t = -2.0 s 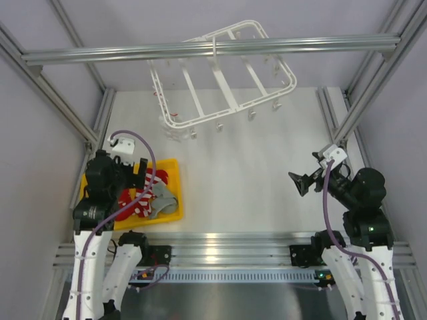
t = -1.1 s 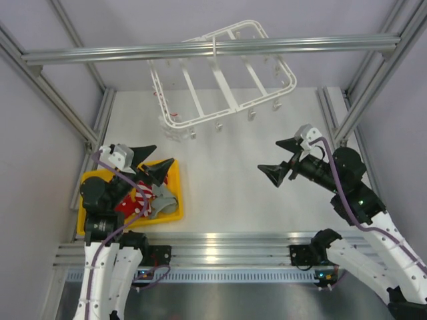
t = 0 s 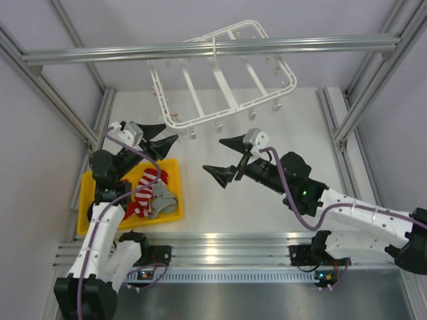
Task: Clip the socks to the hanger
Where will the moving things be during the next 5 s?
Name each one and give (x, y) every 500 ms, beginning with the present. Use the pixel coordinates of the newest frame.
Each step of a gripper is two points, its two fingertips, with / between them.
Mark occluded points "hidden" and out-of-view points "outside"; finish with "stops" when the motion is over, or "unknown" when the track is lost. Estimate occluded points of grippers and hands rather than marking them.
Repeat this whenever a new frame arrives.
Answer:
white clip hanger: (221, 78) (221, 78) (216, 78) (208, 78) stops
robot's left gripper: (167, 124)/(177, 134) (173, 130)/(176, 133) (173, 139)/(175, 142) (175, 143)/(177, 147) (176, 143)/(178, 147) (176, 144)/(178, 147) (177, 143)/(179, 146) (178, 144)/(179, 147) (177, 142)/(178, 146) (174, 142)/(175, 146) (172, 144)/(173, 147)
robot's right gripper: (203, 165)/(218, 141) (195, 148)/(213, 128) (190, 152)/(207, 132) (183, 153)/(201, 137) (171, 145)/(190, 133) (173, 146)/(192, 139) (183, 171)/(197, 157) (173, 150)/(191, 141) (171, 139)/(187, 133) (170, 136)/(183, 132) (171, 135)/(177, 133)

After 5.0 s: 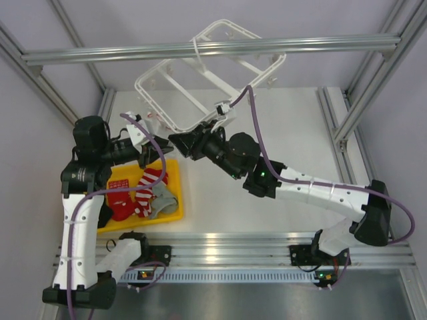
white clip hanger: (208, 77) (207, 76) (203, 76) (201, 77) (196, 77) (192, 76) (193, 75) (192, 75) (191, 74) (181, 73) (164, 74)
robot's left gripper: (172, 144)/(173, 147) (168, 141)/(175, 154) (172, 139)/(178, 150) (179, 134)/(184, 146) (191, 138)/(193, 142) (193, 141)/(195, 144) (193, 141)/(195, 145) (194, 141)/(196, 145) (195, 142)/(198, 146) (193, 138)/(200, 149) (170, 150)/(181, 164)
robot's right gripper: (171, 135)/(177, 133) (172, 134)/(177, 133) (178, 134)/(182, 132) (180, 133)/(184, 131) (186, 133)/(190, 132) (191, 132)/(200, 130) (190, 136)/(200, 134) (192, 138)/(201, 137) (194, 137)/(199, 137) (199, 136)/(199, 136) (206, 130)/(207, 130)

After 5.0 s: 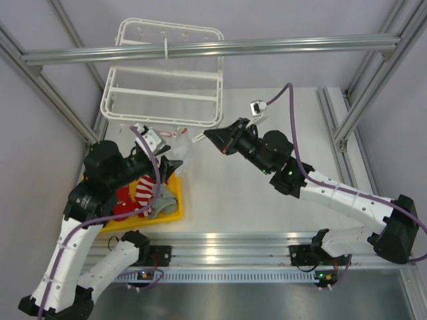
grey sock: (161, 199) (161, 199) (161, 199) (161, 199) (161, 199) (161, 200) (161, 201) (160, 198) (158, 194) (154, 194) (150, 194)
robot's left gripper: (171, 147)/(182, 161) (158, 187)/(164, 198) (146, 196)/(153, 203) (148, 188)/(157, 194) (160, 188)/(165, 196) (159, 199)/(162, 208) (158, 206)/(161, 213) (157, 196)/(157, 196) (154, 192)/(154, 192) (147, 202)/(147, 202) (140, 197)/(140, 197)

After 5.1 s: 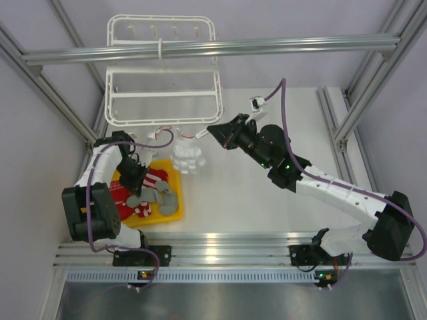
grey sock: (149, 194) (152, 190) (153, 185) (154, 186) (154, 187) (154, 187) (154, 187) (154, 187) (154, 187) (156, 187) (159, 188)
robot's left gripper: (139, 196)/(139, 196) (137, 192)/(137, 192) (149, 185)/(149, 185) (146, 189)/(147, 189) (134, 190)/(141, 190) (118, 188)/(126, 188) (104, 177)/(114, 181) (109, 151)/(121, 160) (158, 168)/(161, 184) (154, 191)/(149, 200) (144, 195)/(137, 206)

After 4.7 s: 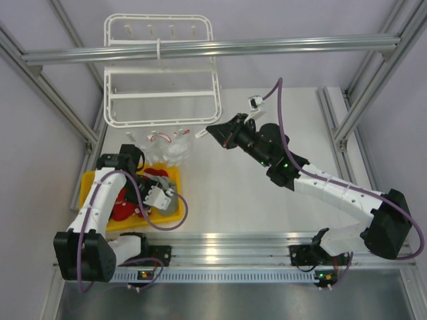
white clip hanger: (160, 72) (160, 72) (160, 71) (161, 71) (160, 71) (159, 72) (154, 74) stops
grey sock: (157, 187) (160, 189) (162, 189) (162, 188) (161, 187) (166, 189) (178, 183) (186, 168) (191, 153) (188, 144) (187, 140)
robot's left gripper: (146, 193)/(141, 203) (146, 200)/(139, 211) (146, 198)/(140, 210) (146, 193)/(141, 204) (147, 194)/(145, 197) (155, 192)/(155, 192) (174, 185)/(174, 185) (178, 160)/(178, 160) (191, 153)/(191, 153) (188, 147)/(188, 147) (186, 142)/(186, 142)

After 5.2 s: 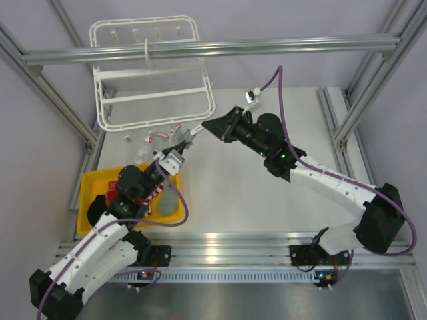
grey sock: (187, 140) (189, 139) (186, 139) (188, 139) (188, 138) (190, 137) (190, 136) (189, 136) (183, 139) (175, 145) (171, 148)
robot's left gripper: (187, 141)/(187, 141) (189, 140)/(189, 140) (186, 139)/(186, 139) (189, 139)/(189, 139) (189, 138)/(189, 138) (192, 138)/(192, 138) (192, 134)/(192, 134) (191, 135)/(191, 135) (179, 138)/(179, 138) (171, 143)/(171, 143) (169, 147)/(169, 147)
robot's right gripper: (204, 123)/(204, 123) (203, 123)/(204, 124) (206, 121)/(207, 121) (204, 123)/(205, 123) (204, 123)/(205, 124) (204, 124)/(204, 124) (203, 124)/(203, 124) (199, 123)/(207, 123) (207, 134)/(218, 130) (208, 128)/(217, 120) (198, 125)/(202, 117)

